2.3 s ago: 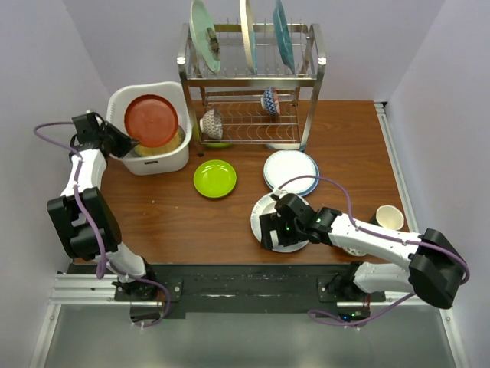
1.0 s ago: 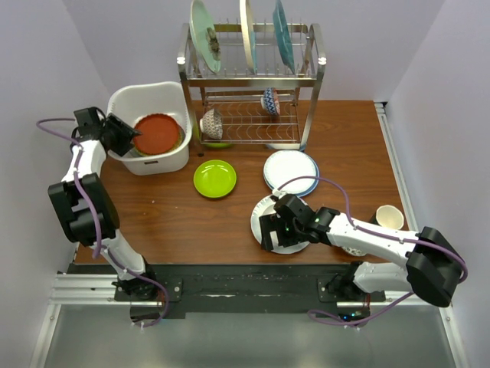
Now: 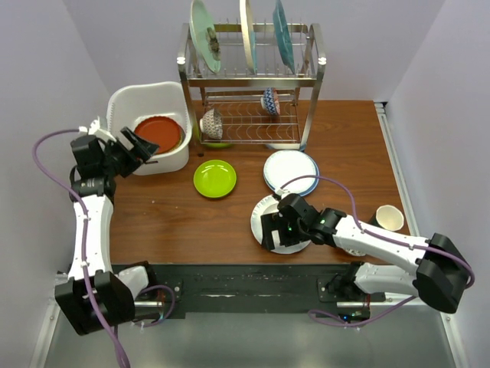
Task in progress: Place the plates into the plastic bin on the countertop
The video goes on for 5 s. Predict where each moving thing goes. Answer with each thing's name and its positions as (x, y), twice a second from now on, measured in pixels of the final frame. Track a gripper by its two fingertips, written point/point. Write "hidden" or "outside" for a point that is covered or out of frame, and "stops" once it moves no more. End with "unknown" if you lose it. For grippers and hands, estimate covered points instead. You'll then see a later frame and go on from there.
lime green plate: (214, 179) (214, 179) (214, 179) (214, 179) (217, 179) (221, 180) (225, 180) (238, 180) (245, 179) stops
robot's left gripper: (142, 159)/(158, 146) (172, 198)/(189, 187) (189, 205)/(205, 195) (197, 206)/(205, 198) (201, 205)/(206, 199) (205, 198)/(207, 194) (208, 192)/(208, 192) (206, 191)/(206, 191) (204, 193)/(204, 193) (201, 208)/(204, 205) (205, 205)/(208, 202)

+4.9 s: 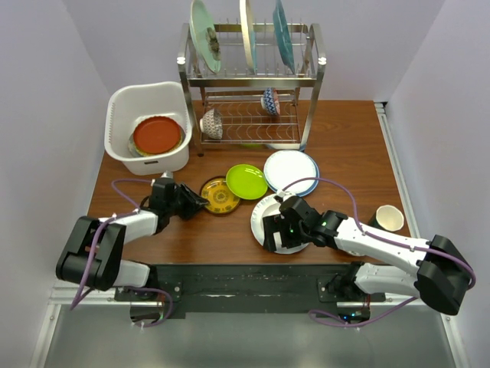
yellow patterned plate: (220, 195) (217, 196) (213, 195) (208, 191) (203, 186) (197, 169) (184, 156) (175, 145) (162, 136) (152, 129) (149, 124)
robot's left gripper: (203, 207)/(207, 202) (206, 204)/(206, 204) (195, 206)/(195, 206) (188, 206)/(188, 206) (185, 198)/(185, 198) (181, 180)/(181, 180) (166, 169)/(166, 169) (160, 157)/(160, 157) (145, 148)/(145, 148) (137, 141)/(137, 141) (136, 136)/(136, 136)

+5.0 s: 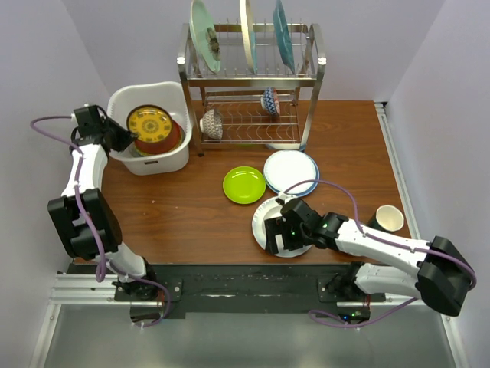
yellow patterned plate: (149, 124) (151, 127) (154, 132) (156, 136) stops
robot's left gripper: (135, 136)/(135, 136) (138, 138)/(138, 138) (141, 143)/(141, 142) (135, 143)/(146, 127) (129, 126)/(144, 111) (163, 146)/(180, 135) (196, 180)/(214, 172) (214, 196)/(232, 187) (220, 211)/(236, 201) (228, 205)/(237, 198) (232, 199)/(237, 195)

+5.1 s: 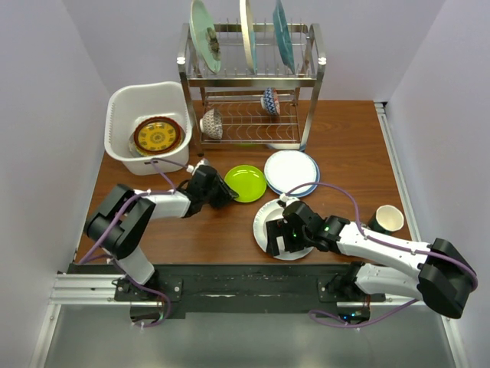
lime green plate: (245, 183) (247, 183) (243, 178) (238, 169) (232, 162) (200, 145) (171, 132) (157, 130) (154, 124) (155, 121) (156, 126)
robot's left gripper: (233, 198)/(237, 195) (235, 195)/(235, 195) (228, 195)/(228, 195) (223, 186)/(223, 186) (217, 175)/(217, 175) (187, 161)/(187, 161) (160, 150)/(160, 150) (143, 149)/(143, 149) (143, 139)/(143, 139) (144, 134)/(144, 134) (147, 140)/(147, 138)

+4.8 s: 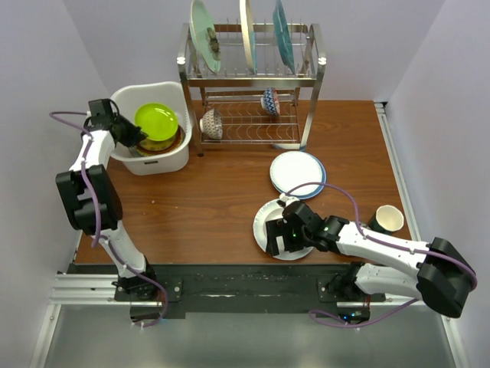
lime green plate: (156, 122) (157, 133) stops
white deep plate: (285, 229) (285, 229) (285, 229) (285, 229) (285, 229) (285, 229) (285, 229) (286, 229) (296, 230) (289, 225) (267, 217)
robot's left gripper: (146, 135)/(146, 135) (143, 148)/(152, 134) (133, 133)/(148, 114) (144, 130)/(160, 114) (184, 171)/(202, 162) (230, 210)/(249, 207) (250, 227)/(267, 225) (261, 230)/(269, 229) (273, 224)/(273, 224) (267, 221)/(267, 221) (245, 213)/(245, 213)
robot's right gripper: (267, 251)/(290, 245) (267, 251)/(290, 245) (267, 251)/(290, 245) (271, 252)/(294, 245) (271, 246)/(295, 240) (271, 243)/(294, 237) (274, 243)/(298, 237) stops

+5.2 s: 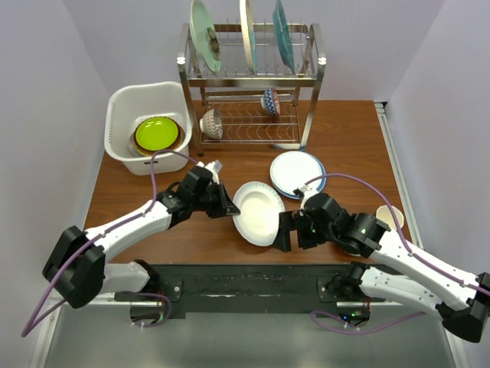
white deep plate: (259, 214) (235, 205) (213, 189) (194, 170) (181, 152) (160, 135) (152, 128) (149, 125) (150, 127) (153, 129) (155, 130)
robot's left gripper: (238, 211)/(238, 211) (216, 206)/(216, 206) (193, 193)/(193, 193) (174, 174)/(174, 174) (161, 160)/(161, 160) (139, 143)/(139, 143) (131, 134)/(131, 134) (131, 135)/(131, 135) (133, 137)/(133, 136) (138, 139)/(139, 137) (138, 146)/(146, 132)

